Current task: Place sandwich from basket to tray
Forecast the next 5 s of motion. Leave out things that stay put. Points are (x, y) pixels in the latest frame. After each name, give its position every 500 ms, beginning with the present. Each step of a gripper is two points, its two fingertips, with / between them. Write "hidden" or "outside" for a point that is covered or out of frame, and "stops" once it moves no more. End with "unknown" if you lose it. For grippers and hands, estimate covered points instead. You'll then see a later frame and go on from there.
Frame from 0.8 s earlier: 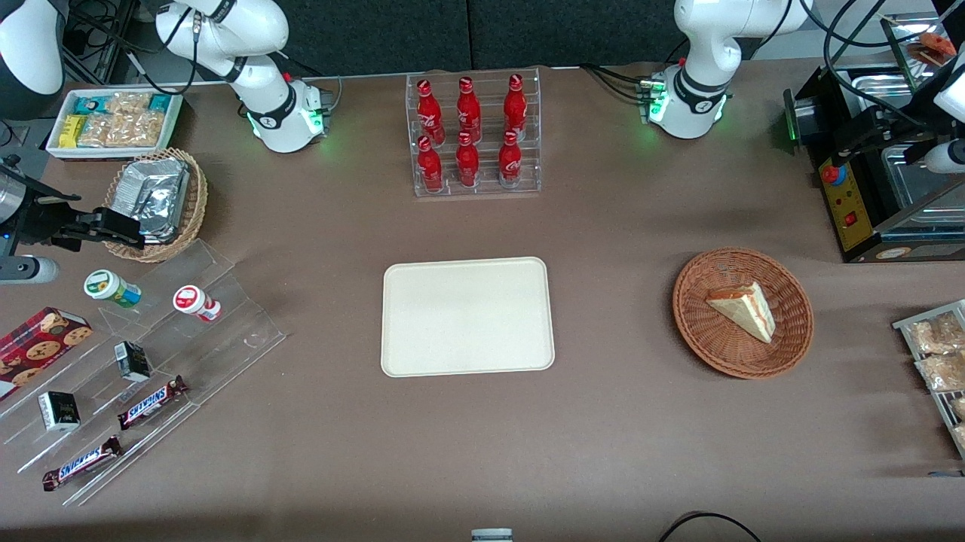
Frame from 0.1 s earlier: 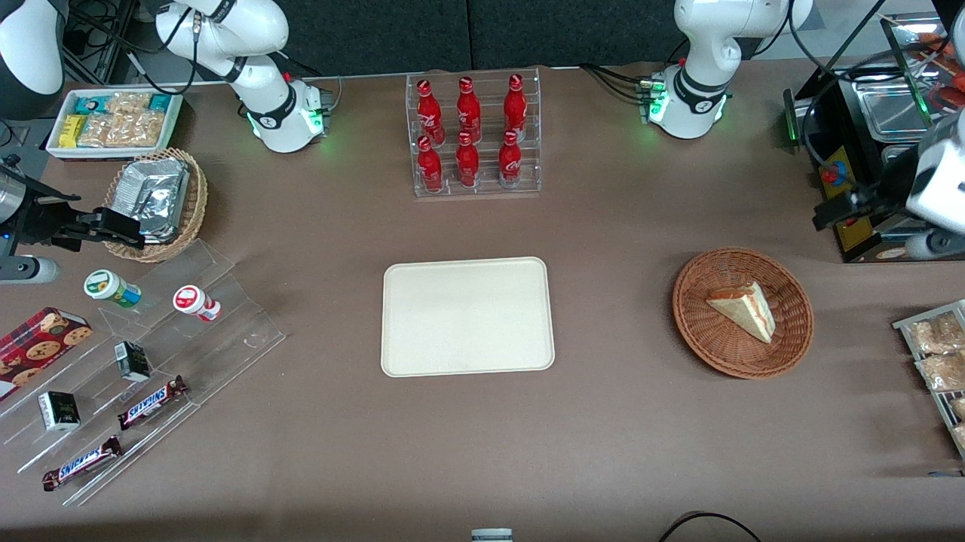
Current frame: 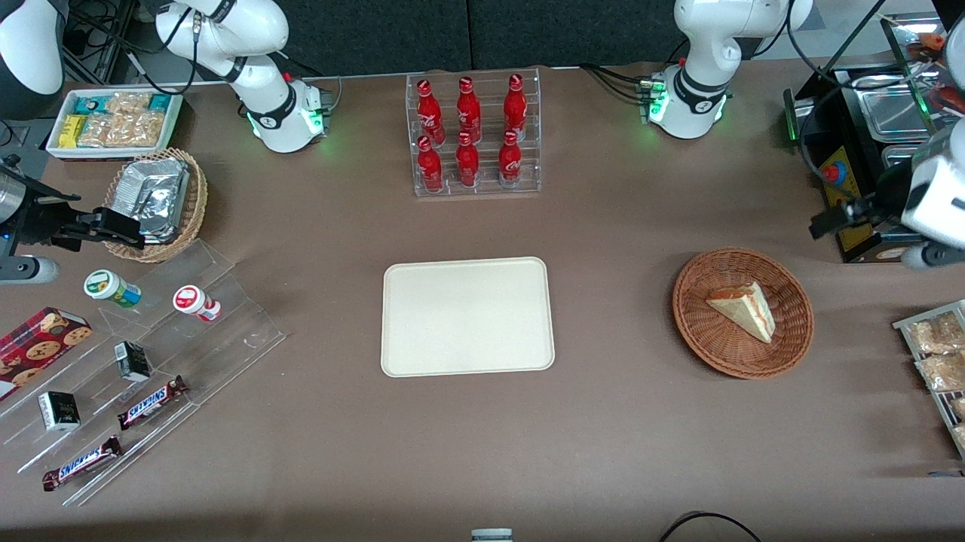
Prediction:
triangular sandwich: (745, 310) (745, 310) (745, 310) (745, 310) (745, 310) (745, 310) (745, 310) (741, 306) (694, 282) (587, 285) (519, 300)
gripper: (816, 232)/(872, 217) (799, 291)/(838, 261) (775, 306)/(800, 273) (764, 308)/(781, 274) (751, 310)/(767, 277) (740, 314)/(754, 283) (738, 305)/(743, 296) (738, 295)/(741, 290) (691, 260)/(697, 255) (566, 251)/(572, 248) (507, 278)/(513, 276)

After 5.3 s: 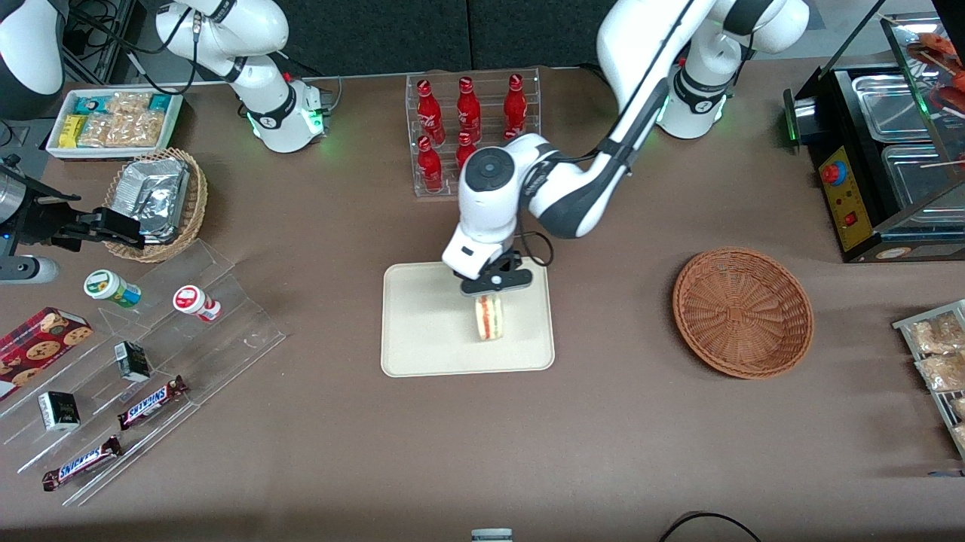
gripper: (483, 285)/(489, 284) (478, 288)/(484, 288) (485, 292)/(491, 291) (475, 293)/(502, 290) (479, 276)/(523, 266) (572, 243)/(621, 216) (697, 199)/(754, 169) (775, 173)/(841, 152) (773, 181)/(835, 163) (778, 205)/(836, 184) (803, 147)/(872, 140)

